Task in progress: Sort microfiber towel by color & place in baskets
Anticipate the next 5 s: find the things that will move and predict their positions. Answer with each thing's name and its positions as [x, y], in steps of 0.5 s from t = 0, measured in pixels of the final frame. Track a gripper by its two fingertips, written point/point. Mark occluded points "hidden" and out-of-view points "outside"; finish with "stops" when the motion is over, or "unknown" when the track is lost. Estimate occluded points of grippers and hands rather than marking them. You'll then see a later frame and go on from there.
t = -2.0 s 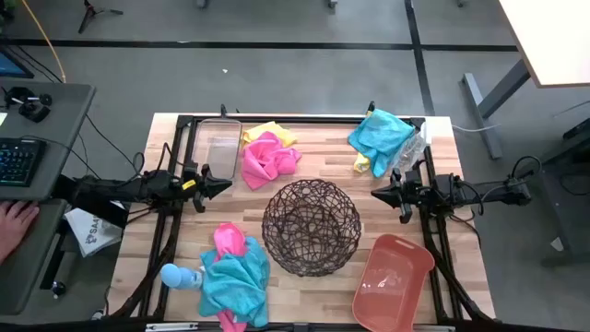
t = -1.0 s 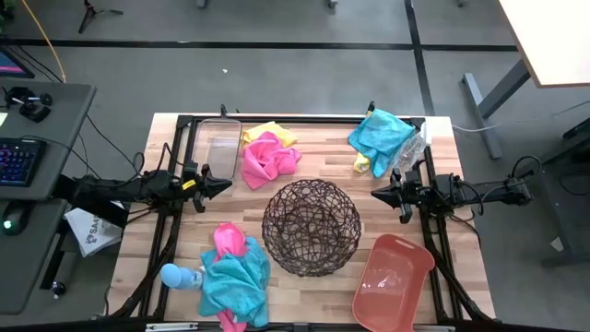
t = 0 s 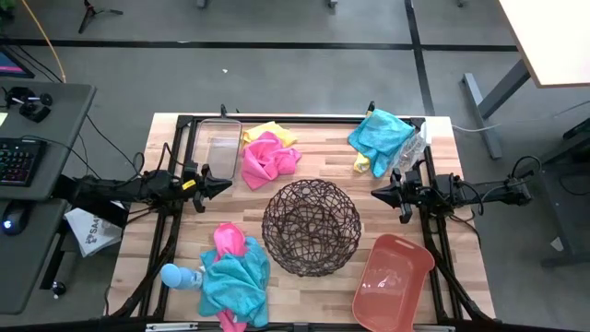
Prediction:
robot's left gripper: [232, 184]/[232, 184] [232, 184]/[232, 184] [214, 149]/[214, 149] [260, 152]/[260, 152] [261, 168]/[261, 168] [270, 151]/[270, 153] [264, 146]/[264, 159] [259, 159]/[258, 172] [253, 166]/[253, 167] [254, 142]/[254, 142] [266, 168]/[265, 178]

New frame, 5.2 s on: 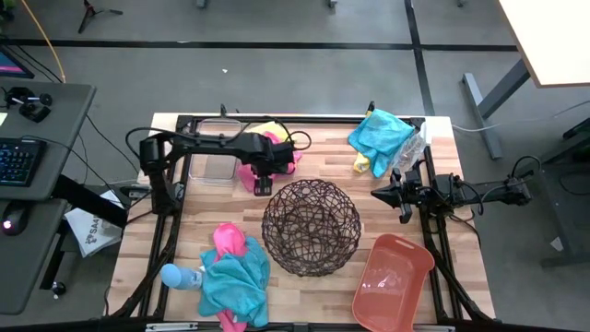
pink microfiber towel: [268, 162] [270, 162] [271, 148] [240, 122] [212, 124] [222, 151] [221, 157] stops
robot's left gripper: [265, 169]/[265, 182] [262, 169]/[263, 182] [266, 158]/[266, 158] [219, 90]/[219, 90] [211, 107]/[211, 107] [217, 129]/[217, 129] [219, 144]/[220, 145] [213, 135]/[221, 141] [232, 150]/[238, 159] [232, 218]/[227, 232] [241, 235]/[233, 246]

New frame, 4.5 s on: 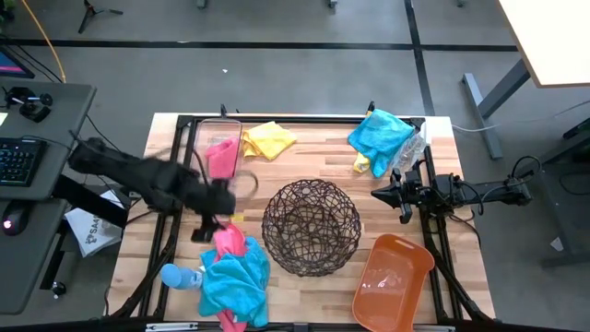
pink microfiber towel: [230, 271] [230, 273] [230, 275] [230, 276] [230, 214] [235, 186] [227, 135] [226, 133] [222, 138] [222, 143] [221, 148]
large turquoise microfiber towel: [235, 282] [235, 282] [235, 281] [235, 277] [234, 221] [236, 234] stops
robot's left gripper: [230, 214]/[226, 228] [240, 234]/[232, 246] [245, 239]/[237, 247] [229, 228]/[229, 228] [222, 196]/[222, 196] [223, 168]/[223, 168] [204, 88]/[204, 88] [204, 93]/[204, 93] [205, 109]/[205, 109] [199, 115]/[199, 115] [222, 150]/[222, 150]

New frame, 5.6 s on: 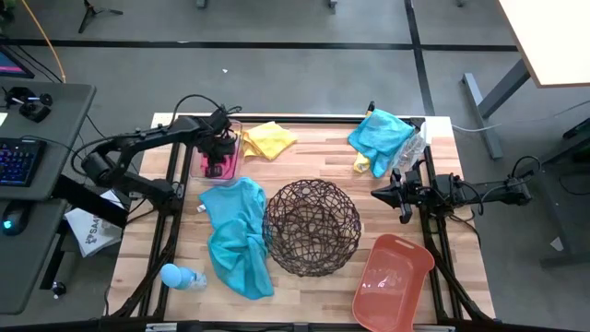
small turquoise microfiber towel: [380, 140] [380, 140] [380, 140] [380, 140] [380, 140] [380, 140] [380, 140] [380, 140] [380, 140] [380, 141] [358, 151]
robot's left gripper: [223, 161]/[223, 161] [223, 164]/[223, 165] [221, 148]/[222, 157] [211, 145]/[215, 156] [260, 152]/[263, 162] [268, 152]/[269, 162] [231, 126]/[235, 137] [220, 136]/[223, 146] [228, 140]/[231, 152] [239, 142]/[243, 152] [230, 119]/[231, 131]
robot's right gripper: [372, 194]/[372, 194] [372, 193]/[371, 193] [371, 193]/[371, 193] [372, 194]/[372, 194] [372, 193]/[372, 193] [404, 149]/[404, 149] [355, 143]/[355, 143] [325, 140]/[331, 138] [350, 168]/[361, 167] [352, 170]/[361, 167] [342, 169]/[342, 169]

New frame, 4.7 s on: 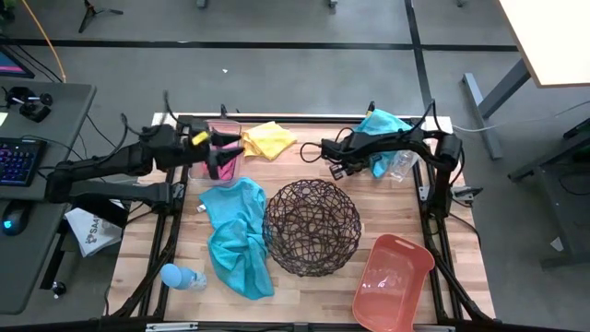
small turquoise microfiber towel: [380, 141] [343, 157] [325, 159] stops
yellow microfiber towel: [366, 148] [352, 161] [345, 146] [326, 169] [312, 196] [313, 222] [317, 232] [313, 236] stops
robot's left gripper: [241, 137]/[244, 147] [224, 114]/[227, 125] [222, 109]/[226, 120] [221, 106]/[227, 116] [228, 108]/[234, 118] [228, 108]/[234, 118] [227, 107]/[234, 117] [228, 108]/[234, 117] [212, 99]/[209, 110] [209, 100]/[206, 111] [213, 103]/[211, 114]
robot's right gripper: [353, 169]/[357, 167] [335, 156]/[335, 156] [349, 116]/[349, 116] [344, 134]/[344, 134] [321, 175]/[321, 175] [324, 218]/[324, 218] [322, 219]/[323, 218] [319, 222]/[319, 205] [276, 158]/[285, 145] [264, 132]/[277, 126] [281, 141]/[294, 137]

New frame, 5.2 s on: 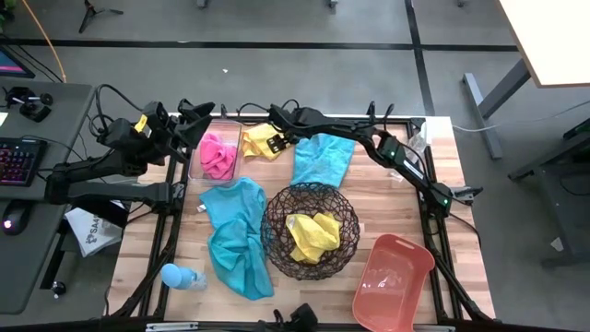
yellow microfiber towel: [268, 140] [268, 140] [268, 140] [268, 140] [268, 140] [268, 141] [274, 153] [279, 163] stops
robot's left gripper: [214, 105]/[212, 116] [228, 118]/[226, 130] [234, 143]/[239, 150] [235, 151]/[243, 157] [259, 136]/[266, 146] [260, 142]/[260, 142] [272, 157]/[272, 157] [278, 157]/[278, 157] [255, 133]/[255, 133] [232, 153]/[232, 153] [233, 150]/[233, 150]
robot's right gripper: [280, 144]/[293, 138] [268, 137]/[280, 133] [275, 144]/[276, 144] [272, 122]/[272, 122] [322, 75]/[322, 75] [338, 99]/[338, 99] [336, 104]/[336, 104] [341, 107]/[341, 107] [312, 109]/[312, 109] [278, 155]/[279, 153] [277, 166]/[288, 157]

